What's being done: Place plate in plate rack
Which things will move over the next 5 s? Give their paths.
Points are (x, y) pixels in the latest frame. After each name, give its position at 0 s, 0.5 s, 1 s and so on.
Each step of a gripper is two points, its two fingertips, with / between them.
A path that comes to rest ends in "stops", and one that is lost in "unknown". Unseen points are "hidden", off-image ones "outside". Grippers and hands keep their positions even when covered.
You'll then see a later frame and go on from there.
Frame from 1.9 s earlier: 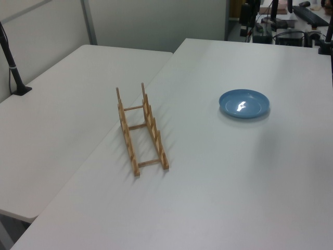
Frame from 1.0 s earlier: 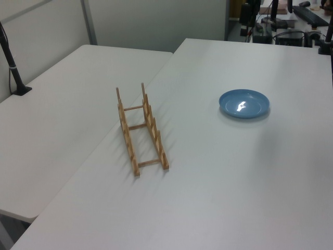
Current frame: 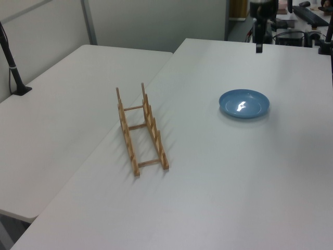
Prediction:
blue plate: (244, 104) (244, 104) (244, 104) (244, 104) (240, 102) (233, 89) (212, 62) (189, 52) (167, 66) (147, 91) (142, 103)
gripper: (261, 44)/(258, 54) (259, 63)/(254, 73) (253, 81)/(248, 91) (252, 89)/(249, 94) (248, 92)/(247, 93) (242, 76)/(242, 76) (223, 45)/(223, 46) (201, 30)/(201, 30) (182, 44)/(182, 45) (167, 70)/(166, 71) (164, 81)/(163, 82)

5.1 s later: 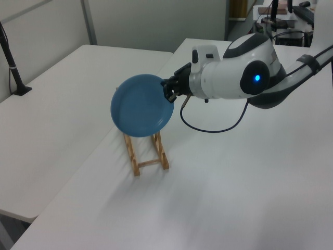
blue plate: (142, 105) (145, 119) (147, 131) (150, 139) stops
gripper: (164, 83)/(163, 84) (165, 95)/(164, 97) (165, 107)/(165, 108) (167, 108)/(163, 115) (175, 99)/(159, 120) (175, 94)/(158, 114) (179, 93)/(160, 111) (183, 90)/(163, 107) (209, 66)/(188, 78) (245, 42)/(228, 53) (256, 24)/(248, 33)

